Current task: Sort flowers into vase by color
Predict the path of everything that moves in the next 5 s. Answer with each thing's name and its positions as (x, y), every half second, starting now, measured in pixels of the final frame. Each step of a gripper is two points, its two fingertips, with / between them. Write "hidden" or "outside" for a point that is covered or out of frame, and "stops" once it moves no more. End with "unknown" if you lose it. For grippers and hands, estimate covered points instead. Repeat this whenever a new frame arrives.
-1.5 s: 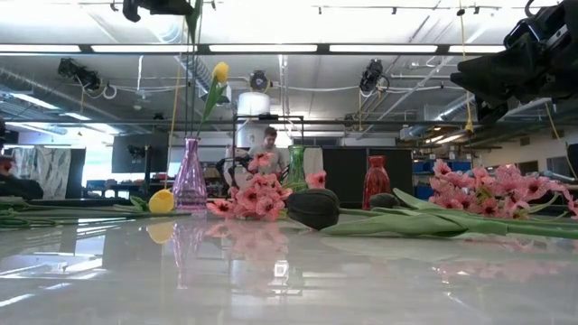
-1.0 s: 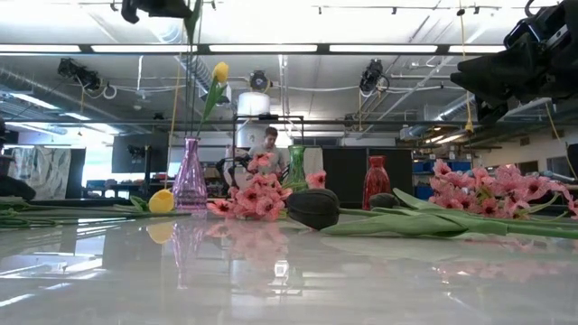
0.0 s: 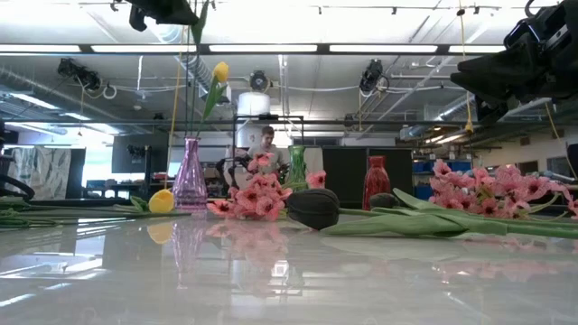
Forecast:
yellow tulip: (199, 43) (197, 51) (196, 60) (195, 65) (194, 71) (195, 85) (201, 105) (207, 111) stops
robot's left gripper: (199, 24)/(200, 24) (201, 30)/(202, 30) (199, 40)/(200, 39) (196, 45)/(198, 44) (194, 49)/(196, 48) (193, 57)/(199, 55) (183, 73)/(191, 71) (164, 91)/(170, 92) (144, 107)/(126, 105) (143, 133)/(113, 134) (155, 167)/(126, 167)

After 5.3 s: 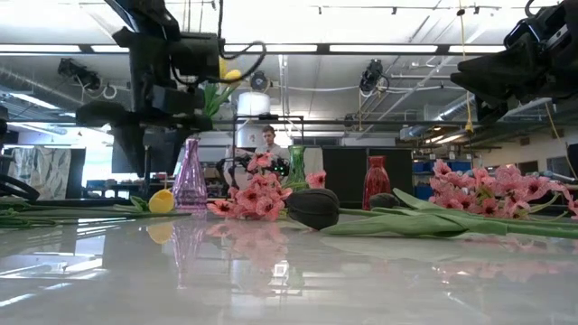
yellow tulip: (137, 207) (137, 207) (133, 209) (130, 209) (130, 209) (140, 197) (169, 171) (203, 127) (224, 72) (213, 33) (202, 10)
robot's left gripper: (170, 177)/(143, 179) (164, 198)/(137, 197) (157, 211)/(129, 211) (152, 216)/(125, 217) (148, 215)/(139, 216) (153, 202)/(152, 202) (192, 172)/(191, 172) (230, 127)/(229, 126) (253, 52)/(253, 51) (229, 10)/(229, 9) outside

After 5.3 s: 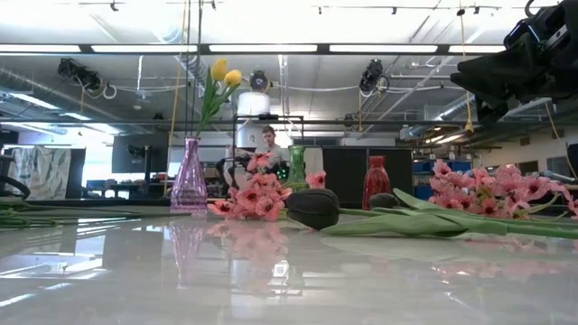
yellow tulip: (200, 4) (201, 14) (198, 28) (197, 41) (196, 52) (195, 71) (195, 90) (193, 99) stops
purple glass vase: (190, 180) (190, 180) (190, 180) (190, 180) (190, 180) (190, 180) (187, 179) (181, 178) stops
robot's left gripper: outside outside outside (205, 6)/(206, 5) (204, 17)/(205, 16) (206, 43)/(206, 42) (205, 62)/(205, 61) (204, 72)/(204, 71) (203, 73)/(205, 71) (196, 75)/(202, 70) (194, 68)/(204, 58)

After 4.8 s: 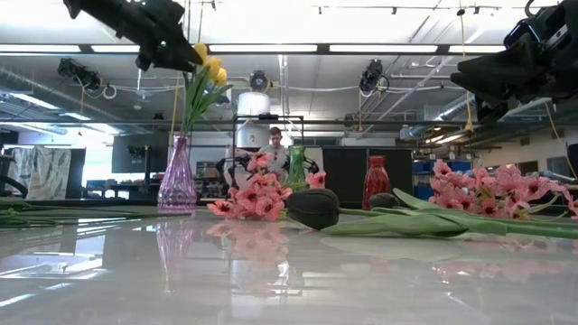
robot's left gripper: (195, 70)/(203, 63) (186, 71)/(197, 59) (162, 72)/(174, 55) (150, 58)/(158, 19) (135, 76)/(156, 37) (114, 97)/(148, 66) (111, 122)/(151, 100) (33, 141)/(90, 127) outside outside outside

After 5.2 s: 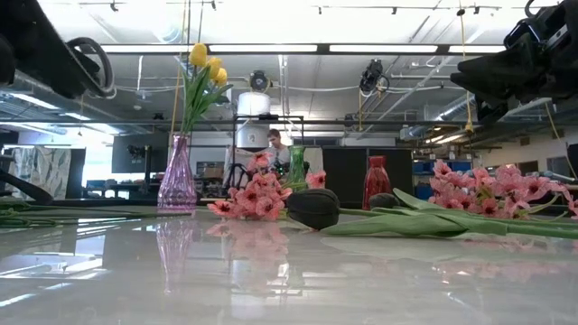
bunch of pink flowers: (7, 217) (44, 201) (187, 200) (266, 208) (266, 208) (266, 208) (266, 208) (266, 208) (257, 207) (255, 205) (255, 202)
robot's left gripper: outside outside (185, 176)/(185, 176) (253, 118)/(253, 118) (160, 167)/(158, 166) (176, 171)/(166, 170) (208, 170)/(159, 169) (211, 183)/(150, 184) (204, 224)/(143, 230) (183, 226)/(155, 229) (169, 227)/(166, 227)

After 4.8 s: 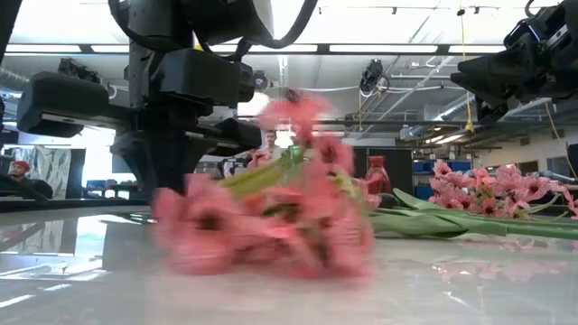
bunch of pink flowers: (253, 202) (257, 202) (270, 155) (288, 103) (309, 48) (324, 5) (320, 8) (315, 10) (313, 24) (313, 32) (312, 38)
robot's left gripper: (169, 227)/(166, 228) (163, 225)/(160, 225) (176, 170)/(174, 169) (223, 105)/(222, 105) (317, 27)/(317, 26) (330, 7)/(330, 7) (312, 10)/(313, 9) (310, 25)/(311, 24) (308, 42)/(309, 42) (309, 47)/(310, 46) (308, 54)/(309, 54)

